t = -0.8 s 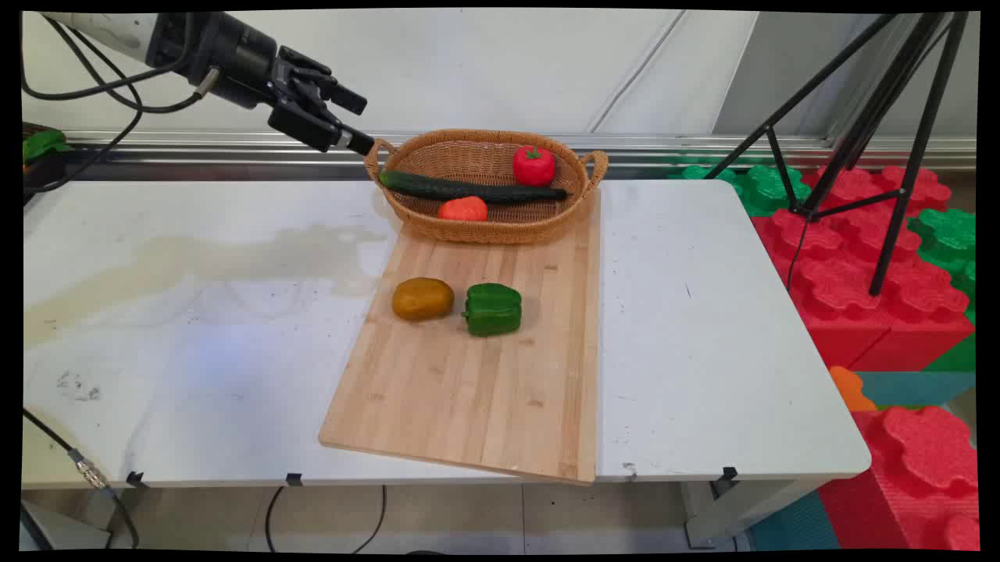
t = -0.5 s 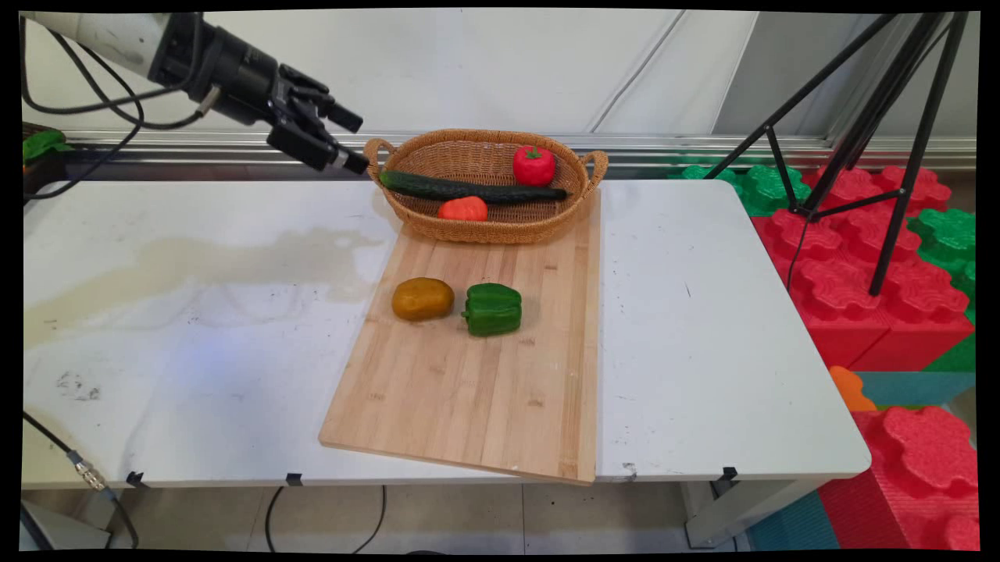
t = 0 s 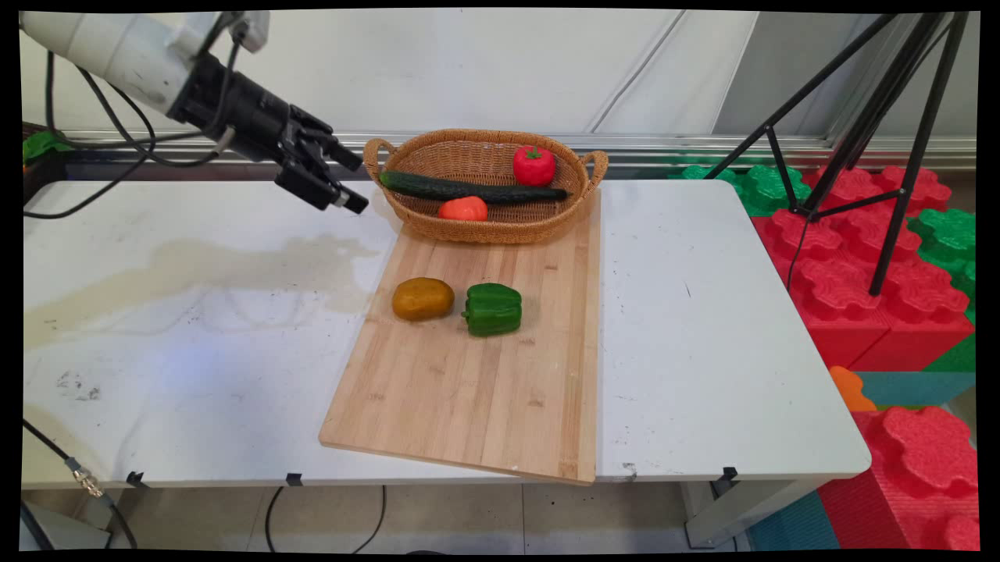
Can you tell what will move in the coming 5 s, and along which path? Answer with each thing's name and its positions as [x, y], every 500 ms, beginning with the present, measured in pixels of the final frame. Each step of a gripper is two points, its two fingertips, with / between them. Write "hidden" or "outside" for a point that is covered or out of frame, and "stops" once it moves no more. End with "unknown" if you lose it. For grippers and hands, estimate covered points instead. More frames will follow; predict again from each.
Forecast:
yellow-brown oval fruit: [423, 298] [423, 298] [423, 298] [423, 298] [425, 298] [426, 298] [423, 280] [416, 254] [410, 227] [405, 179] [405, 146]
black robot gripper: [364, 206]/[359, 164] [382, 256]/[378, 214] [399, 284]/[397, 242] [416, 309]/[415, 267] [423, 311]/[421, 273] [430, 313]/[428, 279] [429, 296]/[426, 263] [424, 270]/[419, 236] [419, 244]/[413, 210] [415, 195]/[408, 164] [416, 160]/[408, 134]

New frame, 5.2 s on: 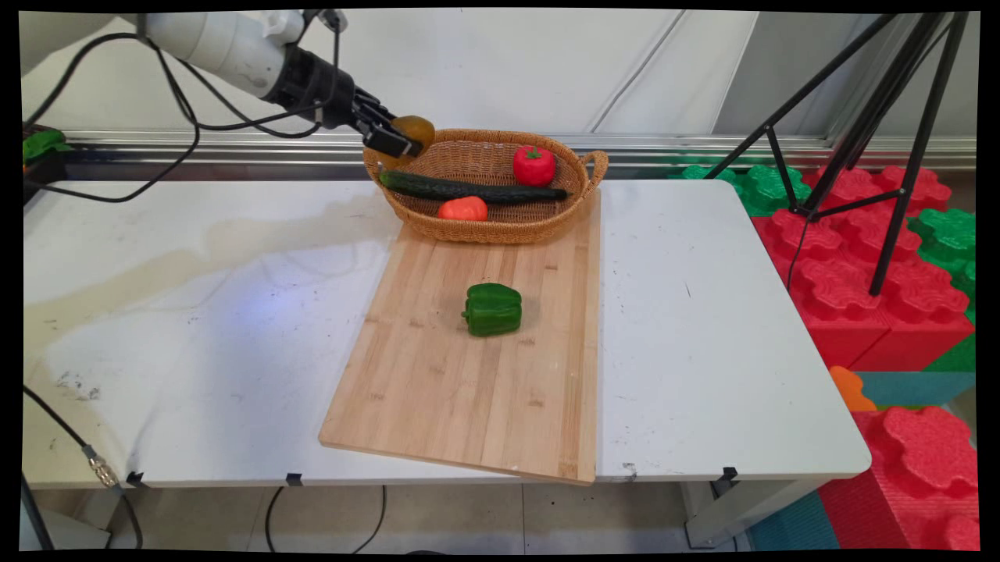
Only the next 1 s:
yellow-brown oval fruit: [406, 136] [417, 142] [429, 147]
black robot gripper: [417, 150]/[409, 125] [429, 154]/[421, 132] [442, 158]/[434, 136]

